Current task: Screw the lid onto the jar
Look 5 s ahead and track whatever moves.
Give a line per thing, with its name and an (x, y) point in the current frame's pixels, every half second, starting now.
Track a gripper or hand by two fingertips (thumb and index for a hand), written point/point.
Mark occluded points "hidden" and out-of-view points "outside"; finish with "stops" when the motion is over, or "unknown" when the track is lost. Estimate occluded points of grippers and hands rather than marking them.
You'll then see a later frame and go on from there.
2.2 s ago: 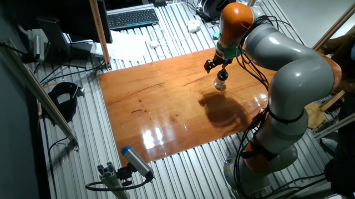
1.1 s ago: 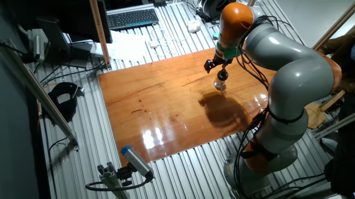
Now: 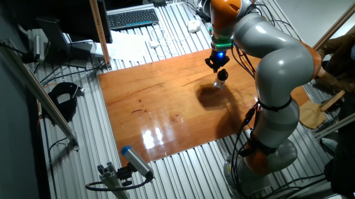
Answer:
gripper: (213, 71)/(216, 71) (215, 71)/(215, 71) (214, 71)/(214, 71) (214, 71)/(214, 71) (214, 71)/(214, 71) (214, 71)/(214, 71) (214, 71)/(215, 71) (216, 72)/(220, 70) (217, 69)/(224, 67) stops

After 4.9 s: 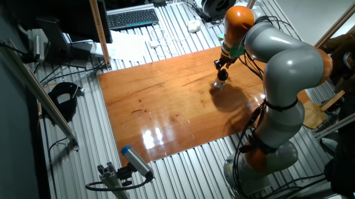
human hand: outside outside outside (231, 81)/(229, 76) (225, 83)/(220, 79) (219, 85)/(214, 81) stops

